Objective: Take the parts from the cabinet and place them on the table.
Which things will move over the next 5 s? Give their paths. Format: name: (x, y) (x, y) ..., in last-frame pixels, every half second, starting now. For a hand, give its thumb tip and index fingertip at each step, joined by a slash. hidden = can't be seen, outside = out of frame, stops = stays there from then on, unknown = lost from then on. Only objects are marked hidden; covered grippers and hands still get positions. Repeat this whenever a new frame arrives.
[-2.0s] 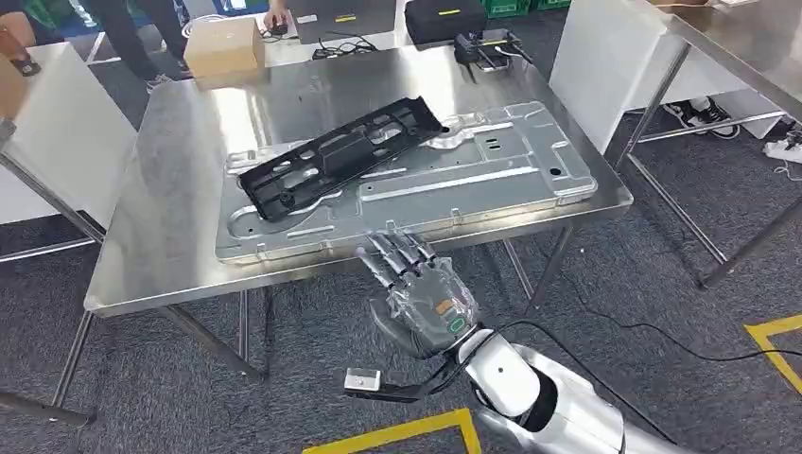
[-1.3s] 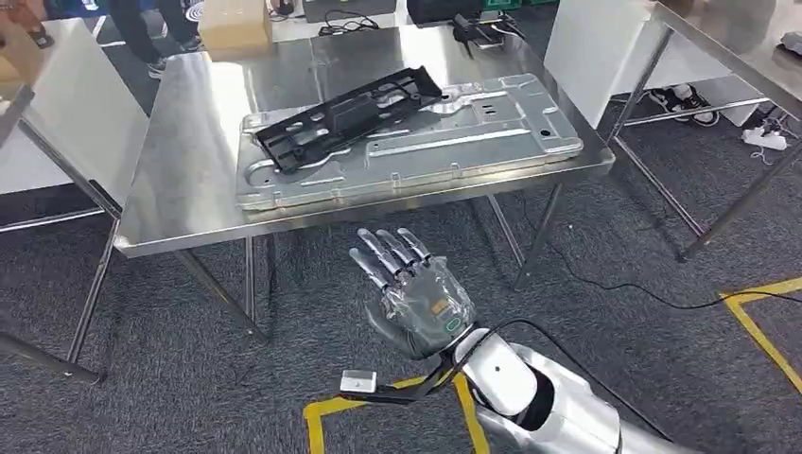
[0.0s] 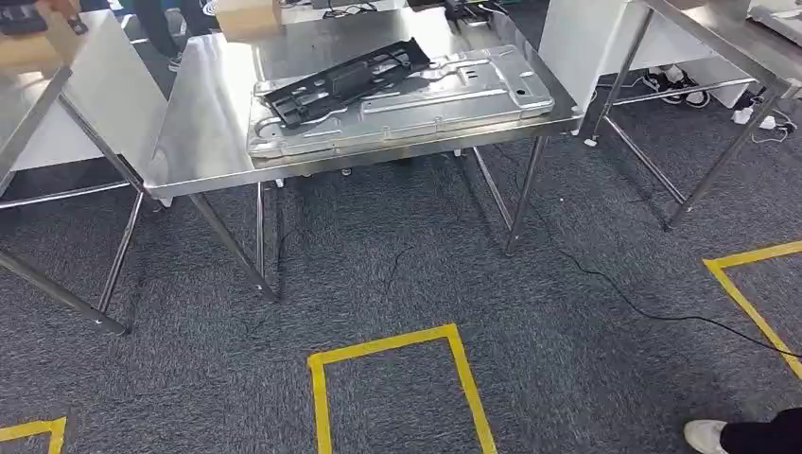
human hand on the left: outside outside outside outside outside outside (776, 193)/(766, 188) (720, 165)/(712, 160) (651, 132)/(642, 127) (608, 123)/(597, 118) (548, 112)/(536, 109)
human hand on the right: outside outside outside outside outside outside outside outside outside (783, 188)/(797, 188) (728, 160)/(741, 158)

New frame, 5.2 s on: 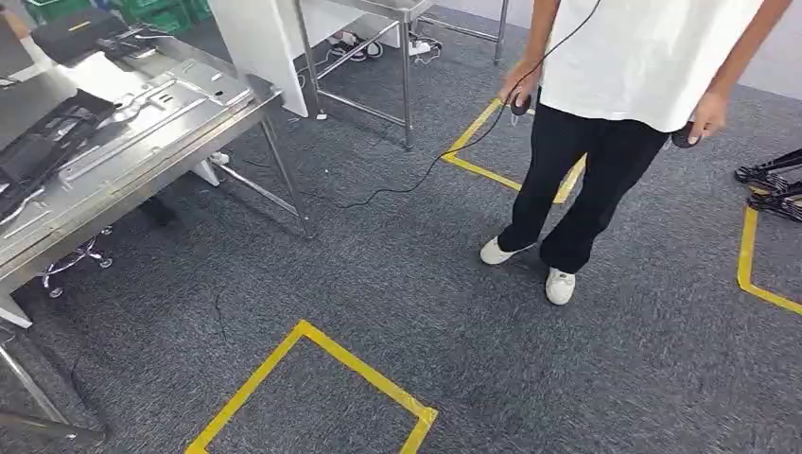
human hand on the left: (518, 105)/(505, 102) (465, 101)/(453, 98) (412, 97)/(401, 95) (370, 92)/(358, 91) (313, 95)/(300, 94) (273, 99)/(260, 98) (217, 113)/(203, 113) (155, 129)/(141, 131) (91, 149)/(76, 152) (33, 174)/(15, 179) outside
human hand on the right: (690, 142)/(704, 138) (628, 126)/(640, 123) (565, 111)/(576, 107) (514, 98)/(524, 95) (454, 89)/(463, 85) (416, 86)/(425, 81) (364, 88)/(373, 83) (307, 92)/(315, 87) (250, 98)/(257, 93) (189, 112)/(197, 107) (145, 125)/(154, 120)

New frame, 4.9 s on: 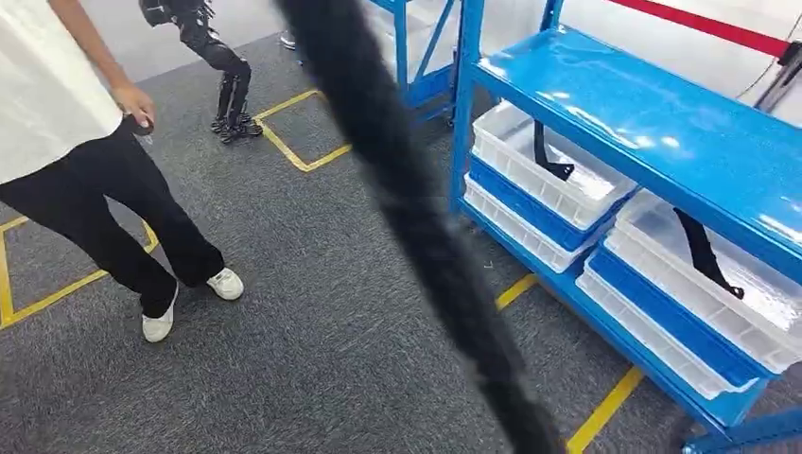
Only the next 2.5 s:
human hand on the right: (145, 125)/(154, 120) outside (15, 178)/(24, 173) outside outside outside

